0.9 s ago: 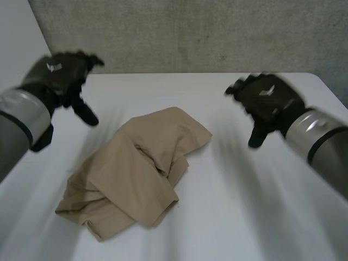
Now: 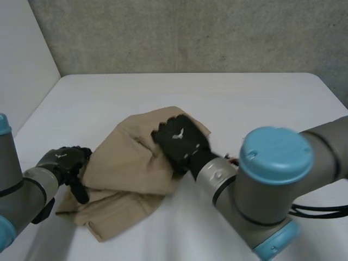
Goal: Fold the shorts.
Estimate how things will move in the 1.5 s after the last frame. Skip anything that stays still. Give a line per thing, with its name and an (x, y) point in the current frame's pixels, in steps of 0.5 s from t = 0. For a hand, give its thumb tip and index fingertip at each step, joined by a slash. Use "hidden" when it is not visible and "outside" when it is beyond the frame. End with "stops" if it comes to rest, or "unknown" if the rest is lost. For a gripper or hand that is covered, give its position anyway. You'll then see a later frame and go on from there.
khaki shorts: (134, 169) (86, 87) (107, 98) (176, 170)
left robot hand: (84, 201)/(90, 153) outside outside (139, 177)/(160, 122)
right robot hand: (177, 174)/(154, 137) (218, 143)/(202, 92) (243, 142)/(225, 89) (258, 161)/(231, 114)

